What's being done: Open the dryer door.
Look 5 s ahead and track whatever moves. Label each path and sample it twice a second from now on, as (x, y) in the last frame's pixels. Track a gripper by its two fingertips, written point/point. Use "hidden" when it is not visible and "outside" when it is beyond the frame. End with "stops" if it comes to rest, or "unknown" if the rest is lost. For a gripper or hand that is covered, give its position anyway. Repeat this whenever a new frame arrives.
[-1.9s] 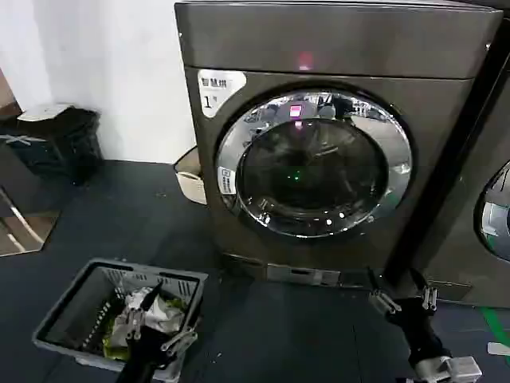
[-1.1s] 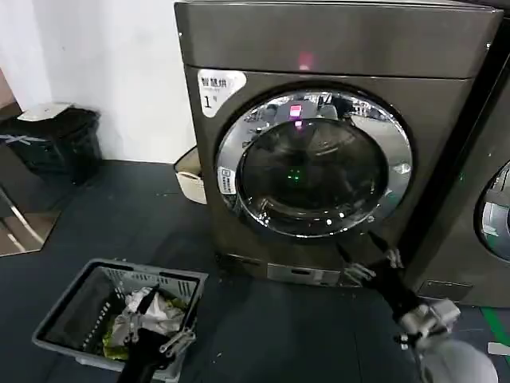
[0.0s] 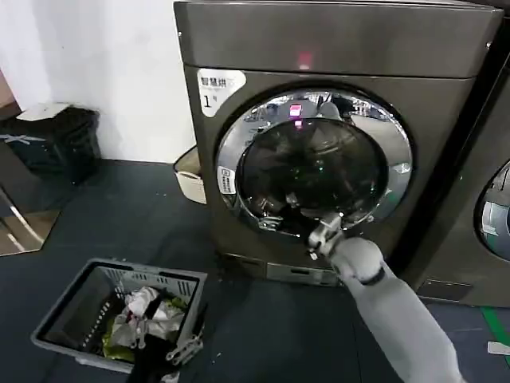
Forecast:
round chrome-rimmed glass dryer door: (314, 165) (314, 165) (314, 165) (307, 168) (303, 174) (309, 188) (316, 200) (321, 208) (325, 214) (328, 219) (349, 236)
left gripper: (166, 289)/(207, 304) (166, 289)/(207, 304) (167, 290)/(208, 305) (157, 290)/(197, 303) (143, 274)/(179, 289) (134, 245)/(168, 260) (144, 226)/(172, 240) (170, 224)/(193, 243) (205, 232)/(221, 259) (240, 240)/(250, 275) (279, 261)/(288, 301)
right gripper: (248, 211)/(273, 192) (223, 203)/(248, 184) (217, 201)/(238, 179) (203, 214)/(228, 188) (201, 239)/(228, 206) (219, 272)/(239, 232) (244, 307)/(255, 263) (274, 313)/(284, 271) (309, 301)/(320, 263) (344, 288)/(356, 256) (433, 245)/(460, 226)

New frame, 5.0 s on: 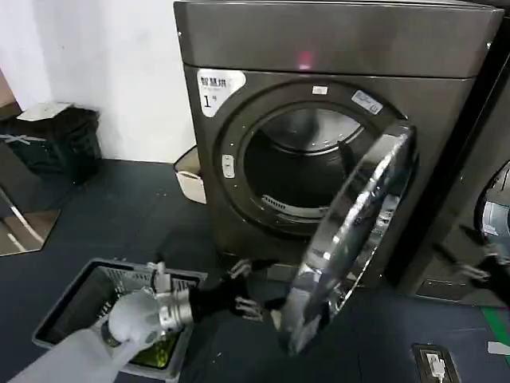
round chrome-rimmed glass dryer door: (349, 236) (386, 255) (419, 256) (451, 258) (473, 254) (480, 243) (484, 233) (484, 226) stops
left gripper: (279, 261)/(288, 301) (316, 278)/(329, 322) (364, 274)/(378, 318) (412, 270)/(428, 314) (439, 260)/(457, 301) (433, 241)/(457, 276) (435, 228)/(463, 260) (439, 227)/(468, 260) (413, 231)/(438, 269) (331, 238)/(354, 276) (257, 264)/(272, 309)

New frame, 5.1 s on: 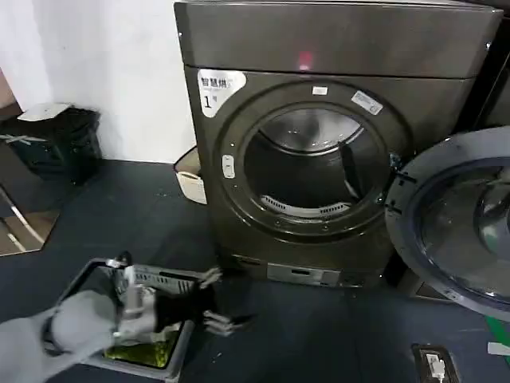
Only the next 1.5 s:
left gripper: (244, 271)/(257, 317) (184, 281)/(190, 321) (135, 290)/(135, 334) (111, 294)/(107, 342)

